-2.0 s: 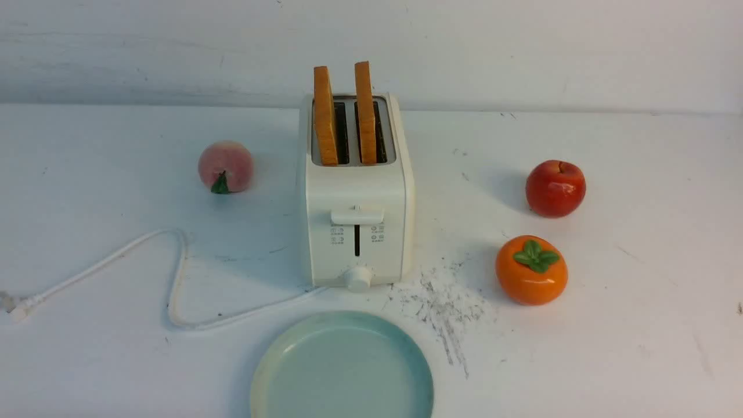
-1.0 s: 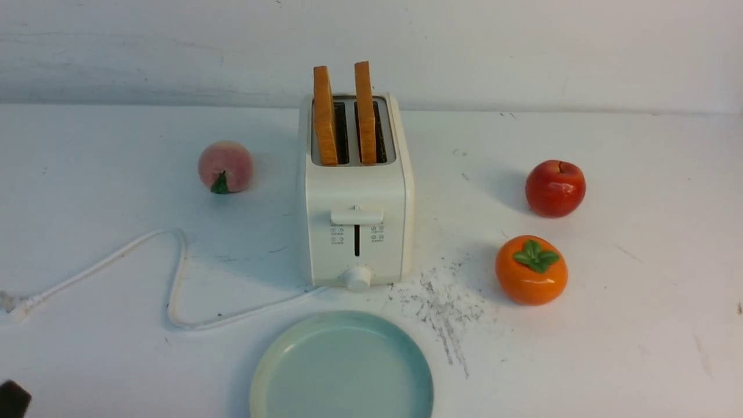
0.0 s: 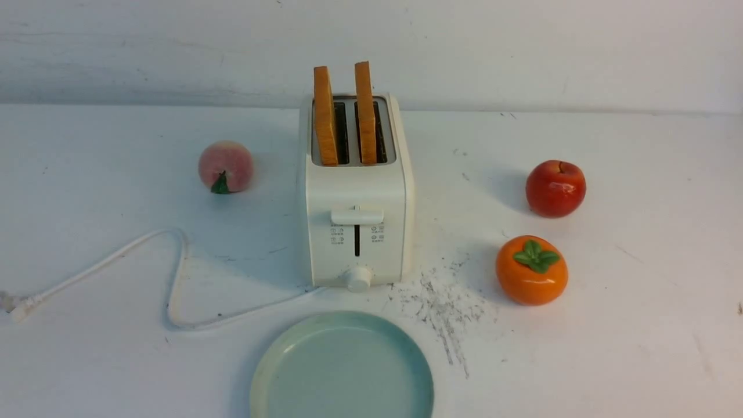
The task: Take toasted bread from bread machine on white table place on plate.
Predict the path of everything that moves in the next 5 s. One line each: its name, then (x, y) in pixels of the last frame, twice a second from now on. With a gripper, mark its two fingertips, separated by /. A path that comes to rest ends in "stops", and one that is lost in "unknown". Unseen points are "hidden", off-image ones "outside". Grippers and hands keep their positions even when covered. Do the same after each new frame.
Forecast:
toasted bread slice: (325, 121) (325, 121) (325, 121) (326, 120) (327, 109) (332, 121) (359, 323) (361, 372) (352, 372) (341, 376) (342, 382)
robot's left gripper: outside (132, 184)/(132, 184) (233, 85)/(233, 85) (312, 117)/(350, 112) (323, 78)/(332, 77) (296, 99)/(306, 100) (308, 350)/(313, 355) (322, 370)/(328, 373) (302, 368)/(308, 372) (262, 315)/(288, 331) (158, 223)/(158, 223)
robot's right gripper: outside outside outside (683, 407)/(684, 408) (686, 387)/(689, 388) (686, 386)/(690, 387) (684, 391)/(689, 392) (682, 396)/(689, 398) (681, 396)/(689, 398) (733, 279)/(740, 280) (565, 156)/(574, 157)

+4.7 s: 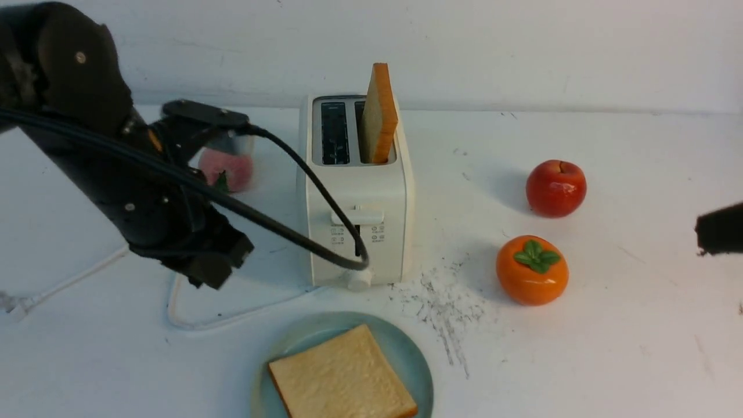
toasted bread slice: (378, 120) (378, 120) (378, 120) (420, 131) (445, 199) (345, 374) (331, 384) (330, 376) (346, 384) stops
robot's left gripper: (214, 273)/(230, 280) (96, 223)/(96, 223) outside outside outside outside outside outside outside outside outside
robot's right gripper: (712, 221)/(718, 223) (480, 117)/(506, 118) (382, 57)/(429, 58) (417, 32)/(426, 32) (454, 155)/(463, 154) (340, 313)/(345, 311) (330, 323)/(336, 321) (329, 301)/(344, 296) (376, 300)/(413, 279) (552, 149)/(572, 141) outside

